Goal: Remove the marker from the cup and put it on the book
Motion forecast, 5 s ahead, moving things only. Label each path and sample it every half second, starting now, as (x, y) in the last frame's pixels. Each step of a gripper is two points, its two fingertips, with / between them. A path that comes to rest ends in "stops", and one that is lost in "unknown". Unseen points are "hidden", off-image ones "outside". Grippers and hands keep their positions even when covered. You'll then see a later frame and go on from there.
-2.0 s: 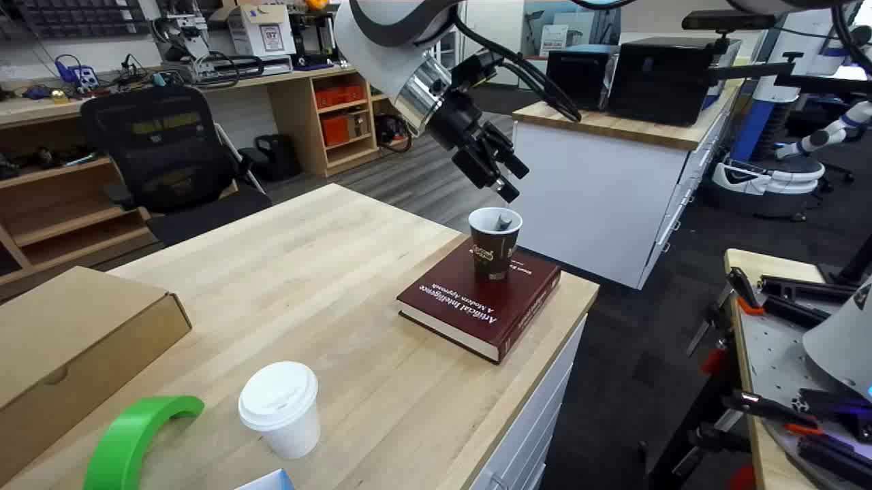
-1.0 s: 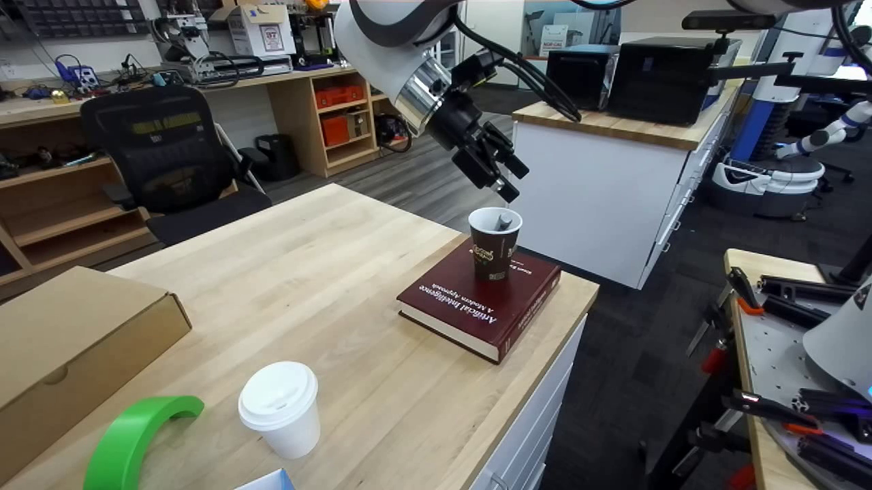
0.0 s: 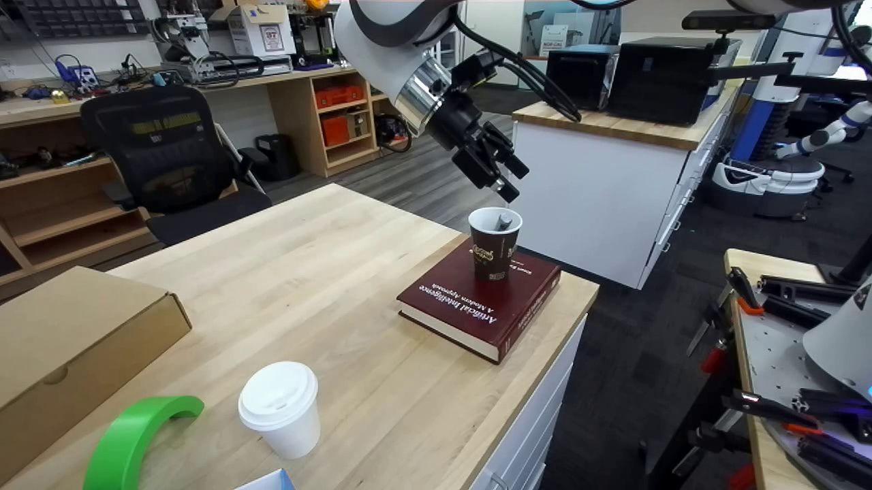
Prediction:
grey marker with black cap: (493, 246) (493, 246) (493, 246) (493, 246) (493, 246) (493, 246) (493, 246) (486, 246) (481, 245) (477, 232) (480, 199)
dark brown paper cup: (493, 244) (493, 244) (493, 244) (493, 244) (493, 244) (493, 244) (493, 244) (483, 244) (474, 245) stops
gripper: (524, 177)/(515, 199) (520, 176)/(511, 198) (513, 182)/(499, 206) (514, 197)/(498, 224) (516, 197)/(498, 224) (518, 204)/(499, 229) (519, 215)/(502, 237) (514, 221)/(506, 230) (511, 222)/(506, 229) (509, 208)/(504, 214) (515, 178)/(510, 184)

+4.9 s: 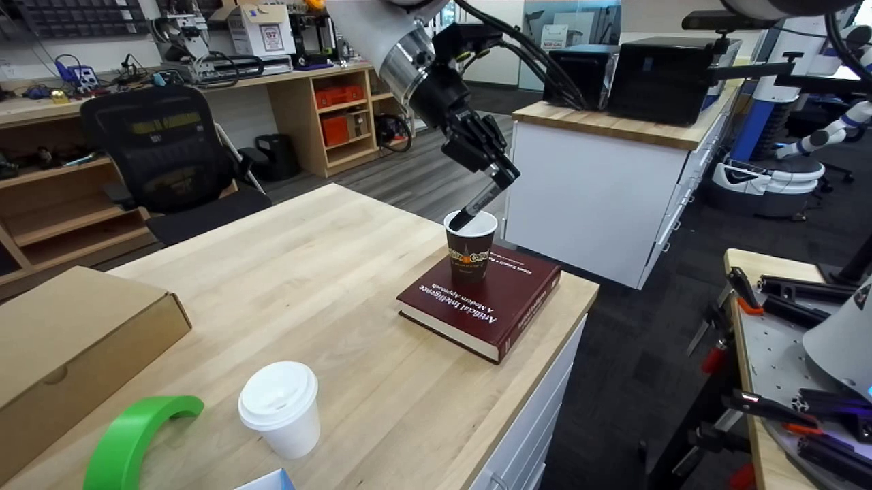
grey marker with black cap: (480, 203) (482, 173) (484, 183) (485, 194) (485, 216) (499, 232) (514, 244) (532, 250) (527, 250) (523, 248) (520, 252)
gripper: (514, 182)/(509, 188) (519, 153)/(514, 157) (528, 136)/(522, 141) (527, 161)/(520, 166) (521, 199)/(514, 203) (530, 225)/(523, 230) (557, 242)/(551, 248) (570, 249)/(566, 255) (566, 249)/(561, 256) (561, 247)/(556, 253) (555, 246)/(550, 252)

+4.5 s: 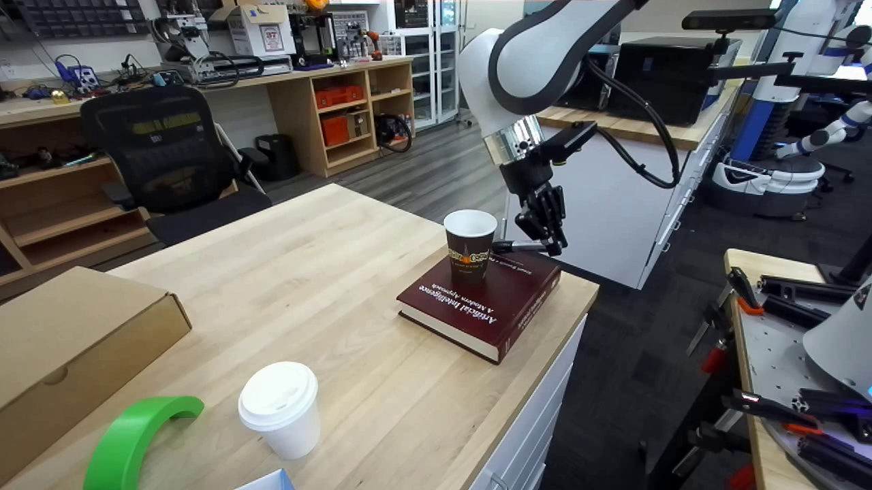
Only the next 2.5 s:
gripper: (560, 247)/(556, 253) (554, 246)/(549, 252) (546, 244)/(537, 257) (547, 231)/(529, 254) (549, 222)/(530, 245) (554, 195)/(535, 217)

